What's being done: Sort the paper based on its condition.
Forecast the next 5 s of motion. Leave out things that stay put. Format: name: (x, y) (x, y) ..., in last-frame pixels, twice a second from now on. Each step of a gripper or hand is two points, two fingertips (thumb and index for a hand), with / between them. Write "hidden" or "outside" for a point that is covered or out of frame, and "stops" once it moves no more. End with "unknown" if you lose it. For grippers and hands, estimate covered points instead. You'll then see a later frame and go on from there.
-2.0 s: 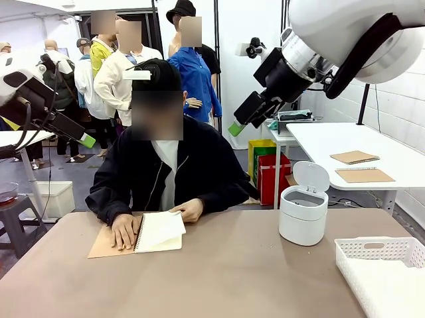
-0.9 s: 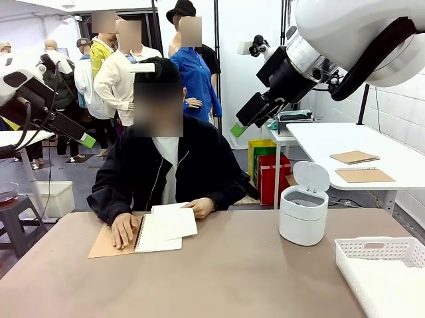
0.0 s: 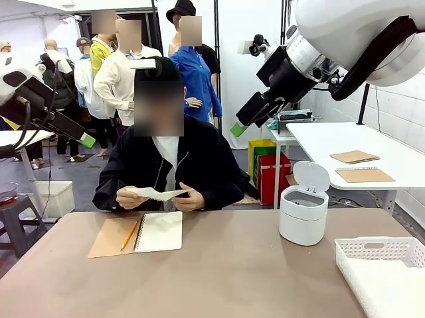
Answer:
white paper sheet: (160, 193) (185, 192) (202, 189) (207, 186) (212, 182) (211, 182) (210, 183) (210, 182) (206, 188) (216, 175) (221, 172)
hand on the left: (138, 194)/(147, 198) (134, 216)/(130, 217) (130, 230)/(121, 229) (127, 232)/(121, 233) (125, 234)/(123, 236) (129, 232)/(126, 230) (131, 230)/(127, 229) (131, 231)/(127, 235) stops
hand on the right: (180, 184)/(172, 199) (201, 186)/(193, 198) (215, 186)/(207, 196) (218, 183)/(211, 192) (221, 181)/(213, 189) (220, 181)/(212, 189) (219, 181)/(211, 189) (220, 179)/(212, 188) (216, 182)/(209, 191) (222, 174)/(214, 182) (225, 172)/(217, 180)
robot's right gripper: (256, 126)/(234, 133) (256, 126)/(234, 133) (256, 126)/(234, 133) (256, 126)/(234, 133) (256, 126)/(234, 133) (256, 126)/(234, 133) (256, 126)/(234, 133) (256, 126)/(234, 133) (256, 126)/(234, 133) (256, 127)/(234, 134) (270, 162)/(245, 159)

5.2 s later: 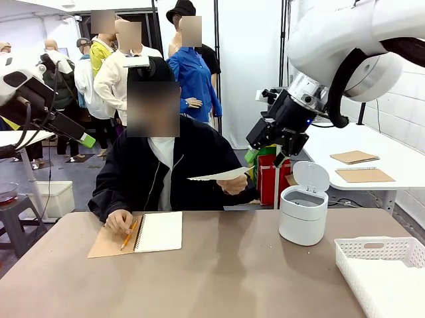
white paper sheet: (222, 174) (223, 175) (223, 175) (224, 175) (224, 175) (224, 175) (224, 176) (224, 176) (225, 178) (231, 183) (251, 180)
hand on the left: (131, 229)/(127, 233) (125, 237)/(122, 240) (125, 237)/(122, 241) (126, 238)/(122, 241) (126, 238)/(122, 242) (126, 238)/(122, 242) (126, 238)/(122, 242) (126, 238)/(122, 242) (126, 238)/(122, 242) (127, 238)/(122, 242) (127, 233)/(123, 237)
hand on the right: (226, 173)/(217, 182) (226, 173)/(218, 182) (227, 173)/(218, 182) (227, 172)/(218, 182) (227, 172)/(218, 182) (227, 172)/(218, 182) (227, 172)/(218, 182) (227, 173)/(218, 182) (226, 174)/(220, 183) (226, 184)/(221, 193) (210, 204)/(207, 212)
robot's right gripper: (275, 167)/(249, 161) (283, 179)/(253, 167) (280, 178)/(251, 164) (268, 187)/(242, 165) (252, 189)/(229, 162) (241, 195)/(221, 167) (242, 195)/(222, 168) (238, 188)/(228, 174) (232, 180)/(232, 180) (234, 176)/(233, 176) (236, 171)/(236, 170)

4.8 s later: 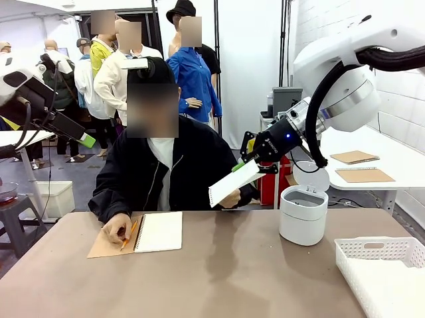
white paper sheet: (236, 183) (274, 175) (320, 181) (377, 209) (413, 233) (414, 245) (407, 256) (396, 268) (390, 266) (386, 265) (386, 270)
white paper sheet: (160, 231) (155, 231) (151, 231) (147, 231) stops
spiral notebook with brown cover: (137, 234) (133, 234) (128, 235) (124, 235) stops
orange pencil: (129, 235) (126, 220) (128, 213) (136, 218) (141, 221) (141, 221) (141, 221) (137, 220) stops
hand on the left: (127, 238)/(123, 242) (126, 224)/(123, 230) (130, 218)/(129, 224) (141, 222)/(142, 228) (147, 224)/(150, 231) (147, 224)/(150, 231) (147, 224)/(150, 231) (143, 224)/(145, 231) stops
hand on the right: (225, 191)/(219, 200) (188, 222)/(188, 230) (165, 240)/(167, 248) (162, 240)/(162, 247) stops
robot's right gripper: (233, 173)/(233, 173) (257, 163)/(257, 163) (320, 167)/(320, 167) (397, 204)/(396, 204) outside outside outside (415, 272)/(415, 272) (402, 265)/(401, 265) (394, 267)/(393, 268) (393, 270)/(392, 270)

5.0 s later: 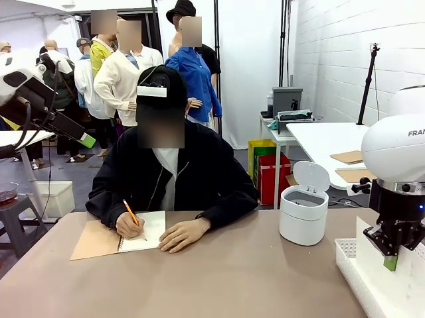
white paper sheet: (386, 270) (390, 274) (394, 284) stops
white paper sheet: (144, 231) (144, 231) (144, 231) (144, 231) (144, 231) (144, 231) (145, 231) (146, 231) (148, 231) (156, 231) (160, 231)
spiral notebook with brown cover: (121, 235) (121, 235) (121, 235) (121, 235) (121, 235) (121, 235) (122, 235) (124, 234) (125, 234) (134, 233) (139, 233)
orange pencil: (135, 220) (134, 220) (134, 219) (131, 219) (131, 219) (129, 219) (126, 221) (123, 224) (120, 227) (126, 234) (129, 237)
hand on the left: (141, 225)/(142, 231) (141, 225)/(141, 231) (141, 225)/(141, 231) (137, 225)/(136, 231) (137, 224)/(136, 231) (135, 224)/(134, 231) (132, 226)/(130, 233) (128, 229)/(126, 236) (125, 231)/(123, 239) (129, 241)/(121, 248) (131, 246)/(120, 252)
hand on the right: (160, 240)/(159, 247) (160, 240)/(159, 247) (160, 240)/(159, 247) (160, 240)/(159, 247) (160, 240)/(159, 247) (160, 240)/(159, 247) (159, 235)/(157, 247) (158, 229)/(156, 246) (158, 224)/(154, 245) (153, 231)/(153, 246) (154, 233)/(155, 243)
robot's right gripper: (393, 270)/(392, 270) (409, 271)/(397, 273) outside/(422, 272) outside/(408, 239) outside/(410, 243) (412, 208)/(376, 217) (330, 165)/(301, 167) (270, 140)/(244, 141) (247, 128)/(224, 131) (238, 126)/(215, 130) (237, 126)/(215, 130)

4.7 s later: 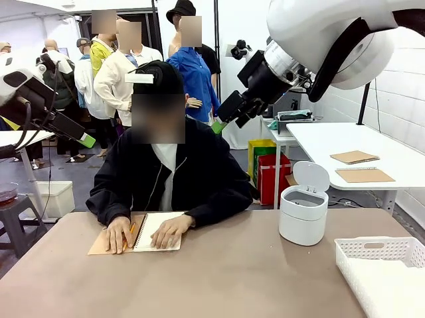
white paper sheet: (160, 231) (160, 231) (160, 230) (160, 230) (162, 228) (168, 226) (175, 225) (167, 212) (178, 212) (208, 226) (214, 215)
hand on the left: (131, 246)/(120, 252) (131, 246)/(121, 252) (131, 245)/(121, 252) (131, 245)/(122, 252) (131, 245)/(122, 252) (131, 245)/(122, 252) (132, 234)/(121, 247) (139, 211)/(140, 223) (143, 209)/(145, 211) (141, 218)/(131, 213) (141, 217)/(130, 212)
hand on the right: (151, 236)/(152, 246) (156, 231)/(156, 240) (160, 226)/(161, 234) (165, 220)/(166, 226) (174, 211)/(179, 215) (182, 207)/(189, 211) (184, 207)/(193, 212) (179, 200)/(185, 207) (190, 204)/(194, 208) (214, 217)/(218, 213) (217, 212)/(221, 210)

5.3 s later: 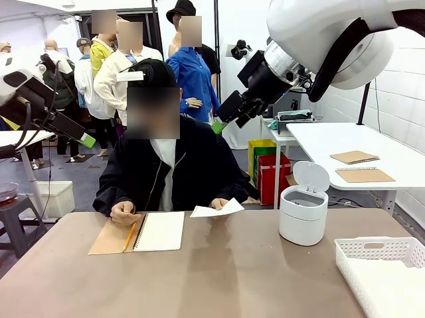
white paper sheet: (217, 209) (224, 200) stops
orange pencil: (129, 237) (129, 236) (128, 232) (127, 228) stops
hand on the left: (140, 217)/(129, 212) (139, 219)/(128, 216) (136, 224)/(128, 226) (134, 229)/(129, 236) (133, 232)/(130, 241) stops
hand on the right: (218, 209)/(222, 209) (218, 199)/(212, 210) stops
robot's right gripper: (237, 126)/(215, 130) (245, 138)/(222, 140) (277, 169)/(250, 163) (289, 181)/(258, 172) (286, 187)/(255, 176) (278, 207)/(247, 192) (266, 222)/(241, 200) (249, 224)/(232, 198) (237, 217)/(225, 189) (234, 214)/(224, 188) (228, 208)/(223, 197)

